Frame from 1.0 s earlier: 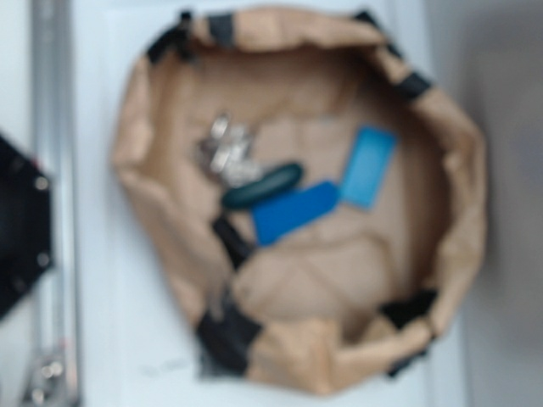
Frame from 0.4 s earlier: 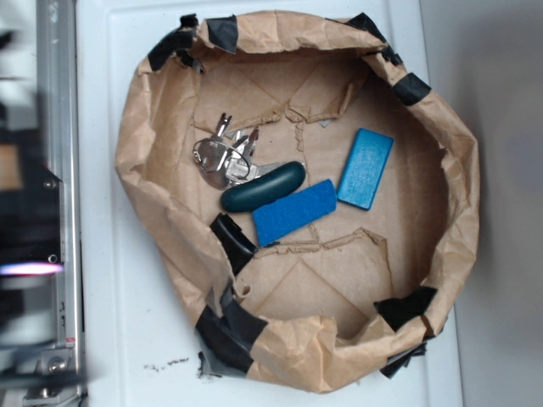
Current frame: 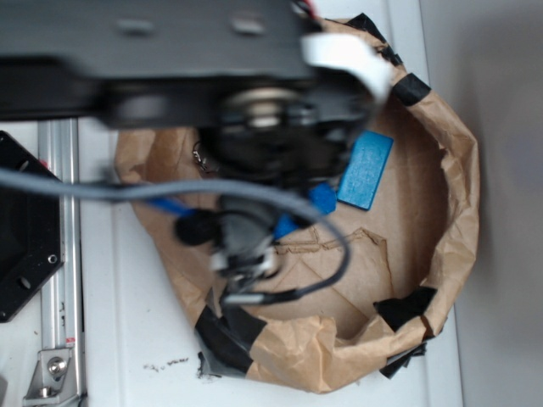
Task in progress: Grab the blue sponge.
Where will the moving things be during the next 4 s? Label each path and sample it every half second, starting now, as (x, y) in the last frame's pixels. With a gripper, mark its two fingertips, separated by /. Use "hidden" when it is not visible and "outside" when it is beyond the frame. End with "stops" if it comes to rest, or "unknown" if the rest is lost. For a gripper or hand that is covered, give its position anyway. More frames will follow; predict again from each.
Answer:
blue sponge: (294, 213) (293, 215) (288, 225) (280, 231) (276, 235) (276, 235) (276, 235) hidden hidden
dark green toy cucumber: hidden (263, 187) hidden hidden (239, 197) (239, 197) hidden hidden hidden
small black box: hidden (232, 242) (231, 245) (231, 250) (231, 254) (231, 254) (231, 254) hidden hidden
black robot gripper: (226, 148)/(312, 161) (273, 162)/(350, 173) (279, 194)/(365, 202) (288, 175)/(381, 189) (285, 165)/(379, 183) (265, 169)/(352, 189) (249, 199)/(326, 220) (255, 220)/(316, 237) (261, 227)/(309, 241)

